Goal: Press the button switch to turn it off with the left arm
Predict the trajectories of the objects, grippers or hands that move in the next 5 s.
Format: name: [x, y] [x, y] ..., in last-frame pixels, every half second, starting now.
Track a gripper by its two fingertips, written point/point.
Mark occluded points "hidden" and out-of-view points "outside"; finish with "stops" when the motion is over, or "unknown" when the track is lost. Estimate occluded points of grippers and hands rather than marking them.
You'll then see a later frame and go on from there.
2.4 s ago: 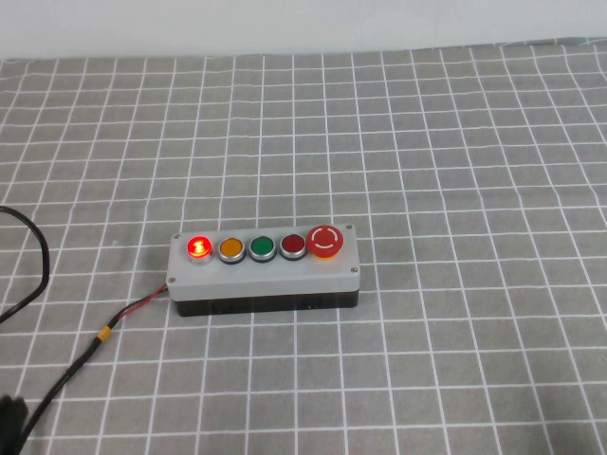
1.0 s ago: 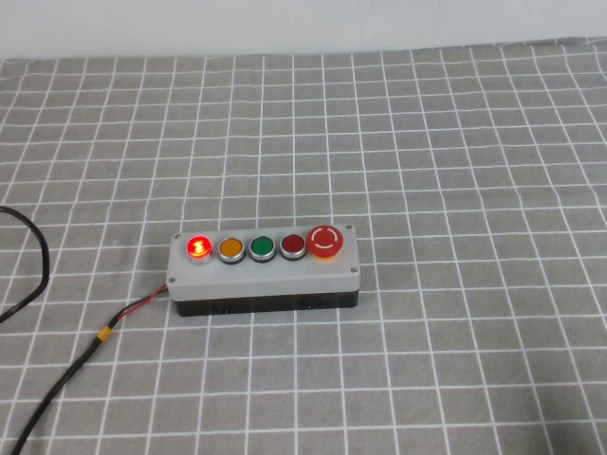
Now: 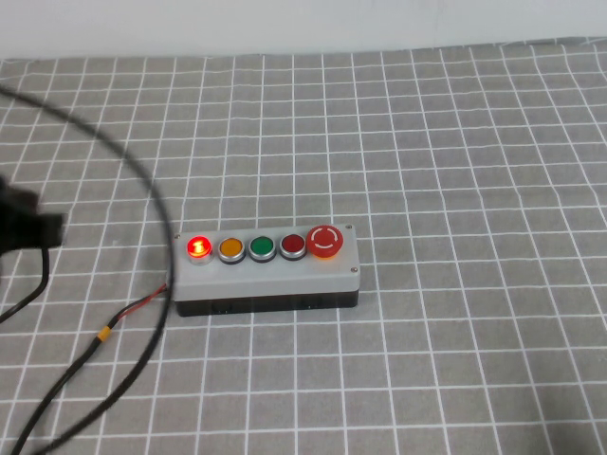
robot's left gripper: [19, 198]/[19, 198] [140, 236]/[140, 236] [200, 231]/[200, 231] [203, 244]/[203, 244] [193, 240]/[193, 240] [193, 247]/[193, 247] [191, 234]/[191, 234] [143, 146]/[143, 146] [35, 226]/[36, 226] outside outside

